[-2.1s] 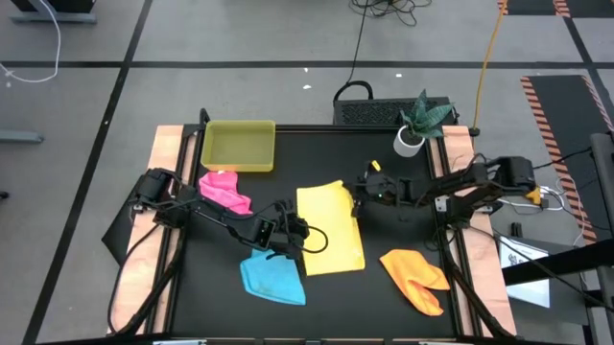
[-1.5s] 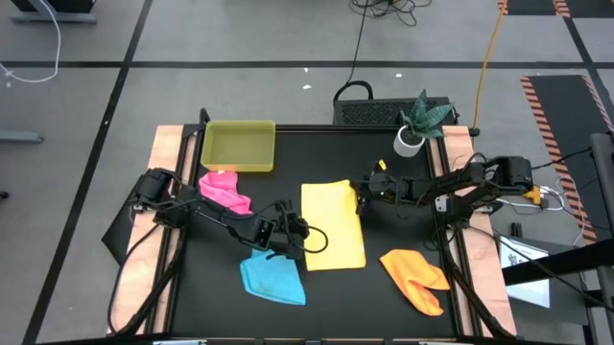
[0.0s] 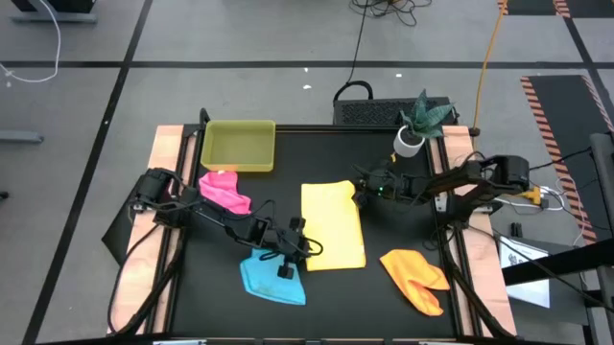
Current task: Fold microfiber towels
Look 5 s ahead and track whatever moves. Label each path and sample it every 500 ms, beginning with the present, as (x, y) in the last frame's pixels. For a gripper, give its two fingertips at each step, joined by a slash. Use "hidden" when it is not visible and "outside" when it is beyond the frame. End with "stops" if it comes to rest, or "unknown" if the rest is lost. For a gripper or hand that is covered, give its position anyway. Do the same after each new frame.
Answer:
left gripper: (308, 253)/(303, 262) (309, 260)/(305, 268) (307, 262)/(304, 269) (309, 262)/(305, 269) (313, 267)/(306, 274) (314, 272)/(306, 279) (319, 271)/(311, 276) (319, 265)/(314, 269) (312, 265)/(308, 269) (313, 274)/(308, 279) (314, 281)/(309, 286)
right gripper: (353, 181)/(354, 185) (346, 184)/(347, 188) (347, 181)/(349, 186) (344, 196)/(345, 200) (340, 224)/(341, 229) (342, 238)/(343, 244) (346, 249)/(350, 259) (352, 259)/(359, 274) (352, 259)/(361, 272) (354, 257)/(356, 267) (352, 254)/(353, 260)

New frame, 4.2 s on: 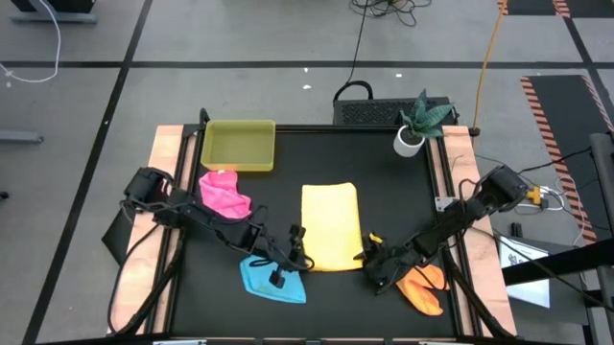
yellow microfiber towel: (332, 228) (331, 228) (330, 227) (333, 223) (332, 219) (333, 219) (336, 221) (340, 227) stops
blue microfiber towel: (272, 277) (274, 275) (277, 273) (280, 269) stops
left gripper: (311, 267)/(307, 271) (315, 279)/(308, 284) (313, 282)/(309, 287) (312, 268)/(308, 277) (311, 260)/(306, 267) (310, 258)/(305, 266) (311, 254)/(307, 262) (313, 250)/(309, 255) (313, 228)/(311, 232) (313, 236)/(311, 240) (314, 244)/(312, 248)
right gripper: (353, 258)/(361, 270) (354, 256)/(352, 265) (350, 252)/(353, 257) (351, 246)/(355, 250) (349, 237)/(351, 241) (354, 238)/(356, 242) (358, 246)/(363, 252) (365, 250)/(367, 255) (366, 229)/(368, 233) (366, 239)/(368, 242) (366, 248)/(367, 252)

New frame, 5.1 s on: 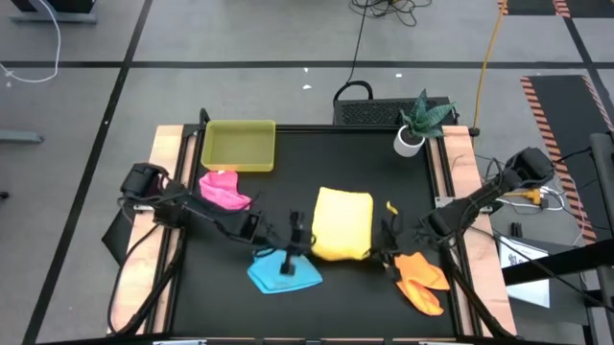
yellow microfiber towel: (342, 224) (343, 228) (345, 231) (347, 230) (351, 227) (352, 226) (357, 225) (362, 223) (365, 222) (361, 224) (350, 229)
left gripper: (314, 245)/(312, 249) (318, 233)/(316, 237) (322, 221)/(321, 225) (326, 210)/(324, 214) (329, 203)/(325, 213) (328, 200)/(324, 212) (326, 204)/(321, 218) (324, 210)/(318, 225) (322, 214)/(316, 229) (317, 215)/(312, 230) (308, 215)/(306, 229)
right gripper: (366, 250)/(367, 254) (366, 242)/(368, 246) (367, 233)/(369, 237) (370, 226)/(372, 230) (376, 221)/(378, 226) (377, 219)/(380, 224) (381, 218)/(383, 223) (385, 217)/(387, 222) (380, 215)/(380, 221) (363, 215)/(362, 224) (335, 218)/(336, 232)

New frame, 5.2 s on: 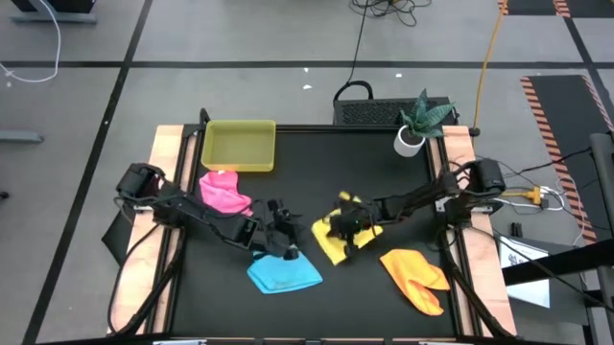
yellow microfiber towel: (346, 231) (344, 230) (342, 229) (343, 229) (341, 234) (338, 237) (337, 237) (335, 237) (335, 237) (333, 237) (329, 226)
left gripper: (304, 216)/(304, 228) (314, 218)/(314, 230) (319, 219)/(318, 232) (326, 229)/(325, 241) (328, 241)/(327, 253) (324, 241)/(323, 253) (322, 235)/(321, 246) (320, 229)/(320, 239) (316, 225)/(316, 234) stops
right gripper: (323, 219)/(326, 236) (341, 222)/(345, 232) (355, 223)/(357, 231) (353, 224)/(353, 230) (349, 225)/(351, 229) (348, 223)/(350, 226) (346, 218)/(348, 222) (344, 214)/(346, 217) (343, 204)/(345, 208) (347, 229)/(350, 232) (350, 204)/(351, 209)

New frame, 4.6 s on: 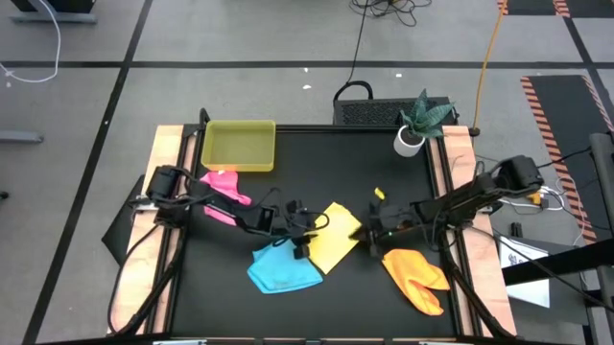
yellow microfiber towel: (333, 238) (328, 223) stops
right gripper: (348, 236)/(351, 239) (350, 196)/(351, 201) (347, 219)/(349, 227) (343, 242)/(348, 253) (343, 247)/(346, 257) (344, 247)/(345, 255) (344, 244)/(346, 251) (344, 245)/(346, 255) (344, 243)/(347, 251) (344, 234)/(348, 241) (350, 234)/(354, 241)

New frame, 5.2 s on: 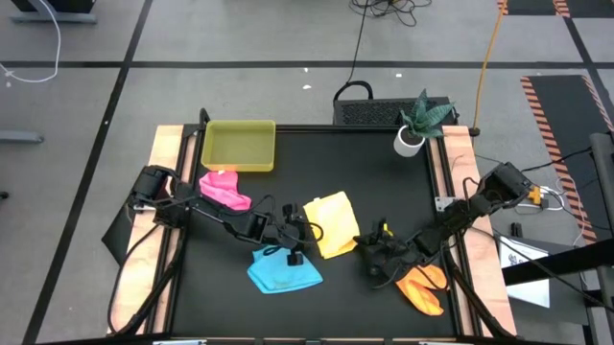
yellow microfiber towel: (332, 224) (332, 224) (333, 224) (333, 224) (337, 229) (340, 229) (341, 229) (341, 228) (341, 227) (332, 226) (318, 216)
left gripper: (315, 231)/(316, 241) (315, 231)/(316, 241) (315, 231)/(316, 241) (315, 231)/(316, 241) (315, 231)/(316, 241) (321, 214)/(320, 227) (327, 203)/(323, 222) (328, 202)/(323, 219) (323, 211)/(321, 217) (307, 217)/(305, 221) (300, 206)/(300, 211)
right gripper: (352, 238)/(357, 246) (355, 236)/(358, 242) (358, 239)/(360, 245) (358, 237)/(360, 242) (362, 239)/(364, 242) stops

